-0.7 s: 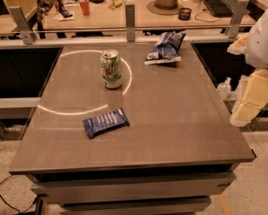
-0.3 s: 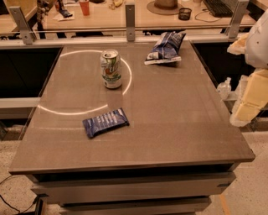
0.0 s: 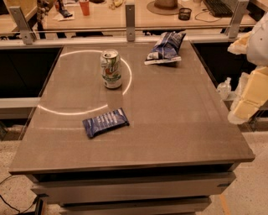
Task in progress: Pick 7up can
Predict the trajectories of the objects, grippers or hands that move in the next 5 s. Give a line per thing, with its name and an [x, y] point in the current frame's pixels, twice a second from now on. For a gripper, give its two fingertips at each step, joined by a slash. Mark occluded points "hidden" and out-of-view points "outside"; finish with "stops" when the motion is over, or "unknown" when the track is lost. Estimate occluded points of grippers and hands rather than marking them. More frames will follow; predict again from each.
robot gripper with yellow fingers: [232, 120]/[229, 49] [216, 114]/[233, 56] [191, 114]/[220, 61] [164, 112]/[201, 64] [144, 102]/[187, 62] [138, 101]/[179, 61] [132, 100]/[171, 61] [129, 99]/[167, 60] [122, 101]/[155, 63] [114, 102]/[145, 66] [106, 101]/[137, 69]

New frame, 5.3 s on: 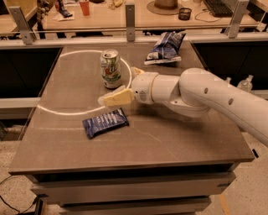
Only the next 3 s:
green and silver 7up can: [111, 69] [111, 69] [111, 69] [111, 68] [112, 67] [112, 56] [111, 46]
robot gripper with yellow fingers: [100, 101]/[132, 69] [96, 97]/[128, 66] [95, 92]/[123, 63] [97, 84]/[119, 60] [101, 76]/[116, 62] [100, 65]/[116, 52] [100, 54]/[116, 42]

